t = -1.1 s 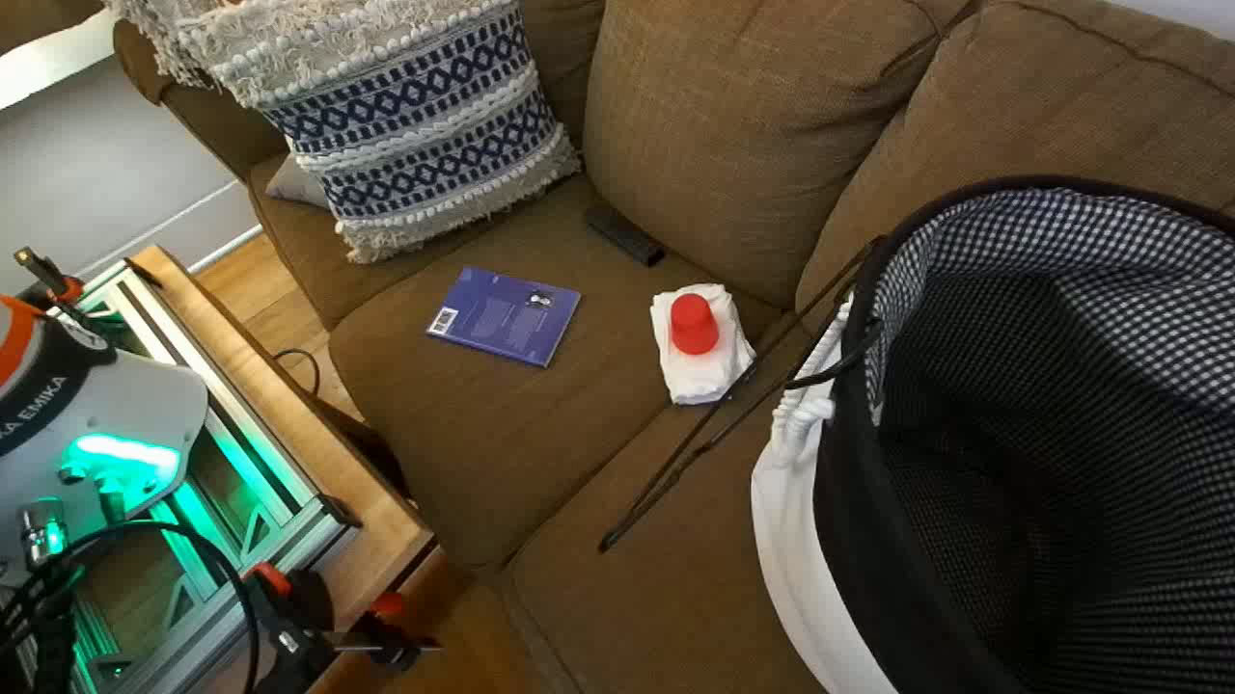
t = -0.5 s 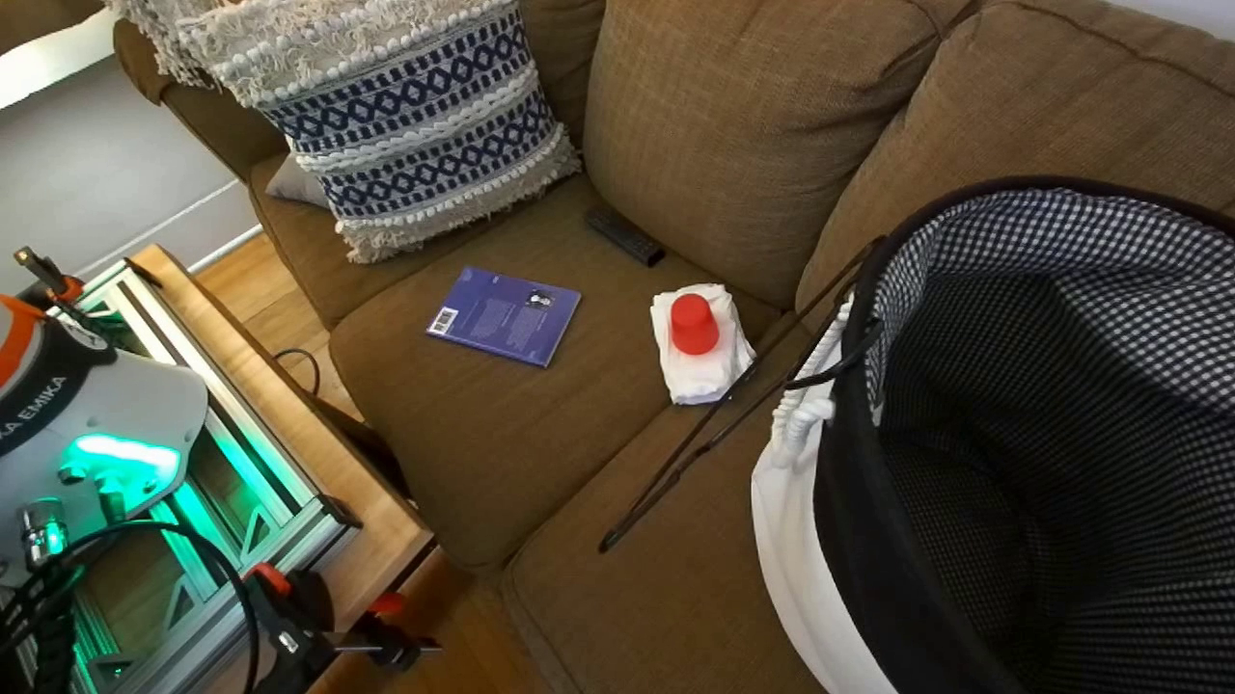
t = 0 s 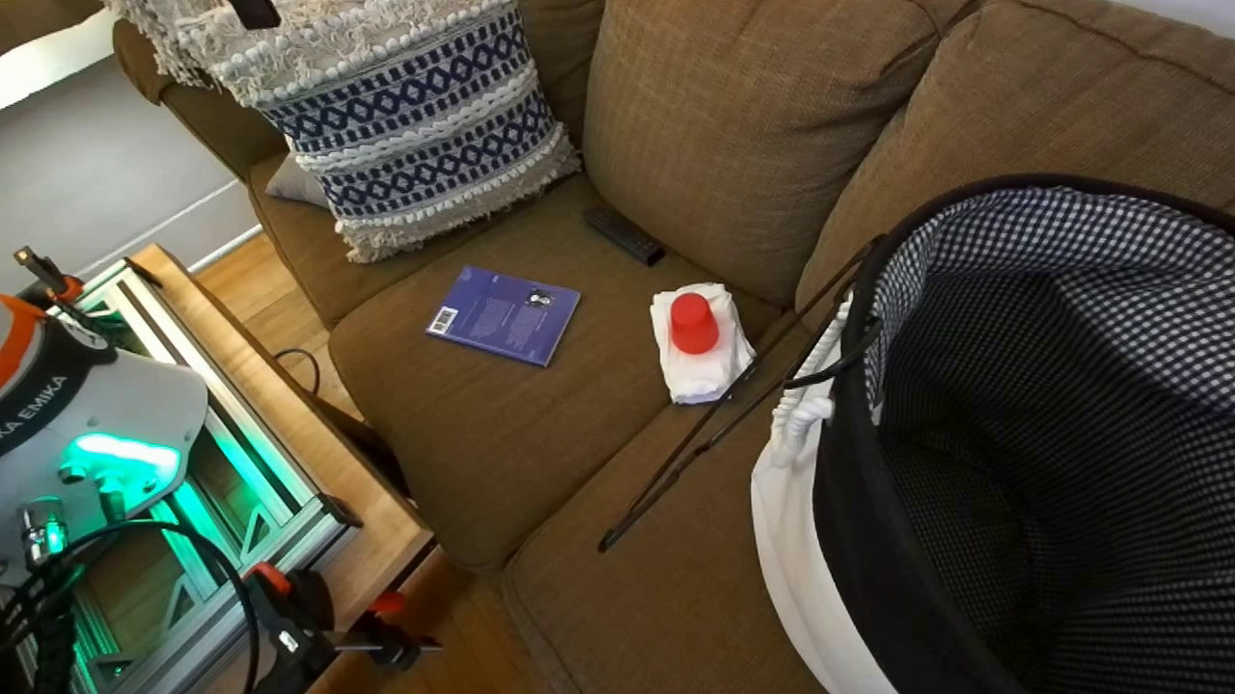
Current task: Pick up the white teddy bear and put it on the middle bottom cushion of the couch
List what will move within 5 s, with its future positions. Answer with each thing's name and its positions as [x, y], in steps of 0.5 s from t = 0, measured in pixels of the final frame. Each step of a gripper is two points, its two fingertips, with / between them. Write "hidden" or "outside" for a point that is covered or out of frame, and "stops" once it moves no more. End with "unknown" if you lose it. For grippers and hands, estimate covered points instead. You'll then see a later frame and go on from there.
black robot gripper: [260, 27]/[309, 0] [255, 18]/[303, 0] [361, 93]/[398, 27] [406, 102]/[435, 41] [436, 63]/[443, 29] [453, 45]/[455, 33] outside outside outside outside outside

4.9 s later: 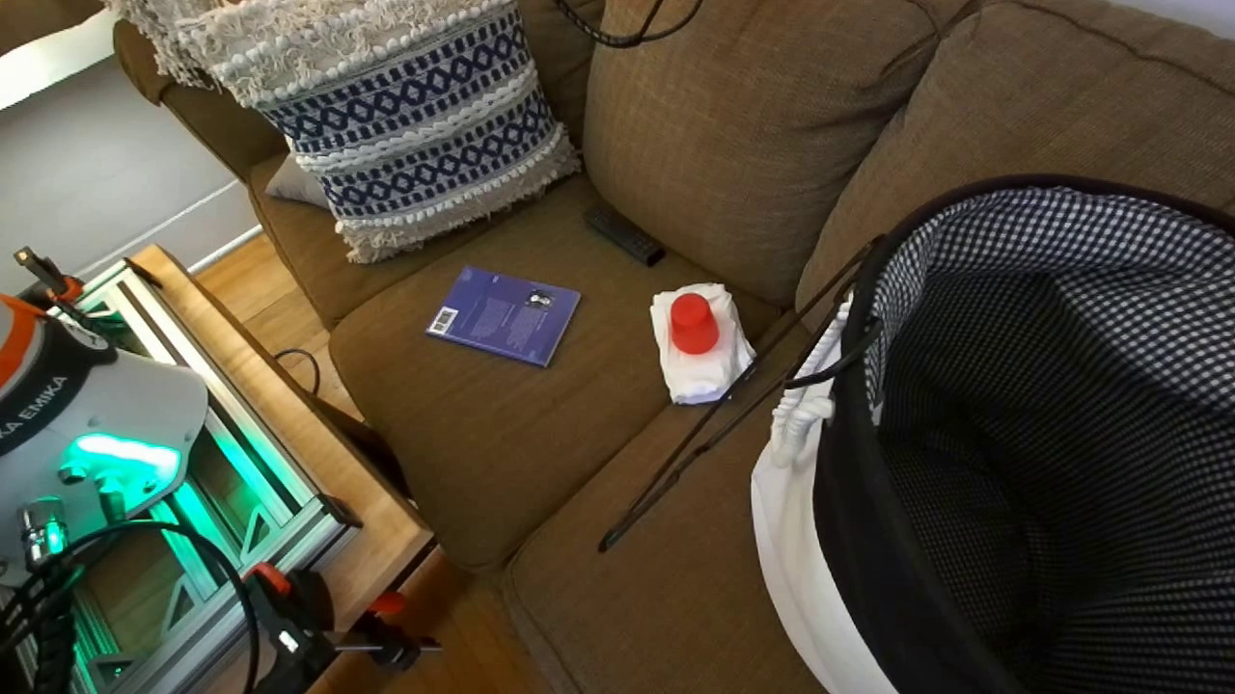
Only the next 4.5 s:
white teddy bear: hidden hidden hidden hidden hidden hidden hidden [729, 77] [583, 254] [486, 349]
black robot gripper: outside outside outside outside outside outside outside [691, 56]/[695, 48] [552, 193]/[558, 180] [442, 291]/[450, 276]

